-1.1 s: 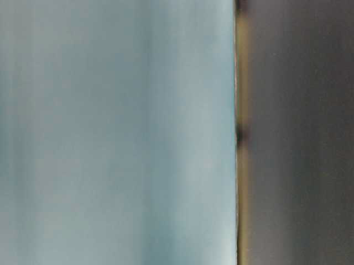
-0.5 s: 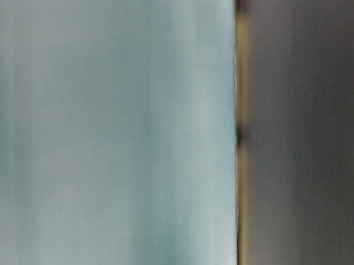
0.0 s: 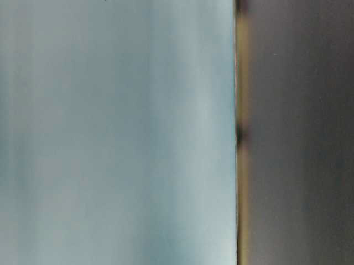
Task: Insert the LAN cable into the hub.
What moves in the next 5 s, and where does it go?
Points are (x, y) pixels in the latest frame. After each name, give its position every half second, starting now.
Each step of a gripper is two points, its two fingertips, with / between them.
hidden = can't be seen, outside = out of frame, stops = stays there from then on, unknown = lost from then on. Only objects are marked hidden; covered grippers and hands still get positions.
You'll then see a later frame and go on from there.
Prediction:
grey metal hub: hidden hidden hidden hidden hidden (324, 218) (308, 217) (308, 217) (312, 218) (313, 216) (305, 211)
blue LAN cable: hidden hidden hidden hidden hidden hidden hidden hidden hidden (327, 54) (314, 67)
left gripper: outside (330, 263)/(307, 241) (353, 239)/(350, 220) outside outside (339, 219)/(321, 214) (324, 219)/(305, 213) (325, 219)/(306, 213) (328, 221)/(309, 215) (329, 214)/(310, 209) (321, 203)/(302, 199)
right gripper: outside outside outside outside outside outside (339, 53)/(324, 64) (353, 59)/(353, 68) outside (340, 65)/(326, 67) (324, 93)/(311, 94)

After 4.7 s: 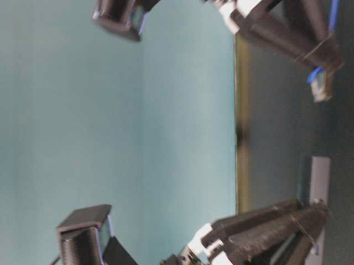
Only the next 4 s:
grey metal hub: (312, 215) (300, 209) (304, 206) (307, 203) (308, 200) (316, 201) (322, 199) (325, 195) (319, 191)
blue LAN cable: (327, 54) (306, 75) (311, 74) (316, 72) (322, 70) (323, 71) (329, 70) (338, 80) (348, 93)
left gripper: (328, 209)/(310, 205) (316, 200)/(298, 195) (320, 194)/(301, 191) (323, 190)/(304, 186) (325, 187)/(305, 183) (332, 187)/(313, 182) (337, 182)/(318, 178) (342, 176)/(324, 171) (340, 171)/(322, 166)
right gripper: (340, 65)/(326, 67) (314, 109)/(303, 110) (318, 108)/(306, 108) (324, 106)/(311, 107) (331, 103)/(318, 104) (331, 106)/(319, 106) (338, 108)/(325, 109) (346, 109)/(335, 110) (353, 111)/(343, 112)

